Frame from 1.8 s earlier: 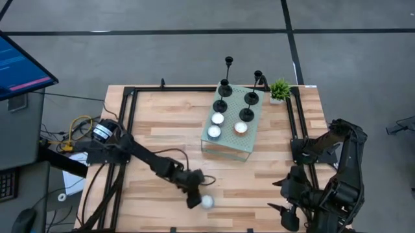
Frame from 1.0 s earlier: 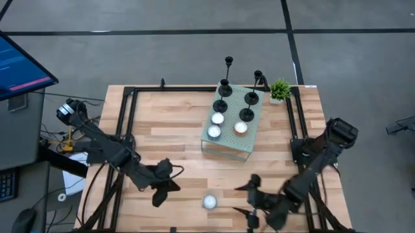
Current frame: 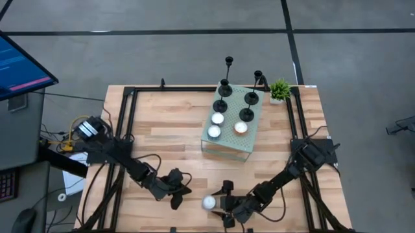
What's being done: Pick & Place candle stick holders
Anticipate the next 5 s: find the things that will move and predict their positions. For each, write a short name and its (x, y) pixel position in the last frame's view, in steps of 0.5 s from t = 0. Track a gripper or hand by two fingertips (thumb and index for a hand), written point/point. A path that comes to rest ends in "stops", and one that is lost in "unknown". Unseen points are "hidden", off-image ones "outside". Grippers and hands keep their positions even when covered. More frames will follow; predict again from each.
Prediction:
white candle in blue holder: (209, 203) (207, 202) (206, 199) (207, 198) (216, 183) (227, 165) (238, 147) (239, 142) stops
left gripper: (192, 190)/(191, 192) (196, 191)/(195, 193) (197, 194)/(196, 195) (197, 195)/(195, 196) (196, 192)/(195, 194) (196, 189)/(194, 191) (195, 186)/(194, 188) (195, 186)/(194, 187) (195, 186)/(194, 187) (195, 184)/(195, 186) (187, 175)/(186, 177)
right gripper: (211, 195)/(211, 212) (207, 194)/(205, 209) (203, 191)/(202, 207) (203, 190)/(202, 205) (213, 175)/(209, 190) (225, 157)/(219, 171) (237, 139)/(229, 151) (239, 134)/(231, 146) (239, 134)/(231, 146) (243, 133)/(232, 146) (254, 128)/(241, 138)

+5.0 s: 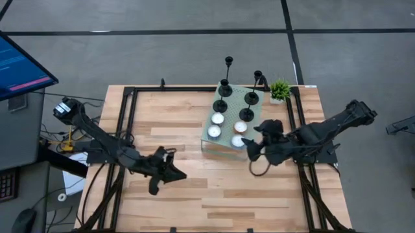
left gripper: (187, 175)/(186, 177) (174, 162)/(173, 164) (156, 163)/(155, 166) (105, 162)/(103, 163) (88, 172)/(86, 172) (84, 167)/(82, 167) (102, 159)/(100, 160) (141, 158)/(139, 159) (143, 160)/(141, 162) (145, 163)/(144, 164) (146, 163)/(145, 164)
right gripper: (254, 128)/(241, 138) (267, 118)/(257, 130) (277, 108)/(273, 118) (305, 86)/(309, 103) (308, 87)/(314, 104) (295, 102)/(299, 119) (283, 113)/(284, 129) (271, 120)/(270, 135) (269, 123)/(267, 137) (266, 125)/(263, 139) (266, 126)/(263, 139)

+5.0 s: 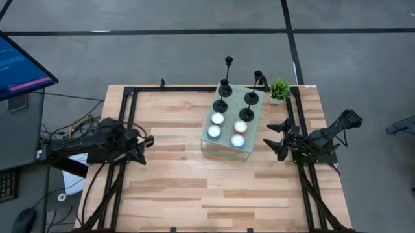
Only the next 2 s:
human hand: outside (8, 225)/(29, 222) (13, 218)/(33, 215) (18, 217)/(34, 213) (18, 219)/(33, 213)

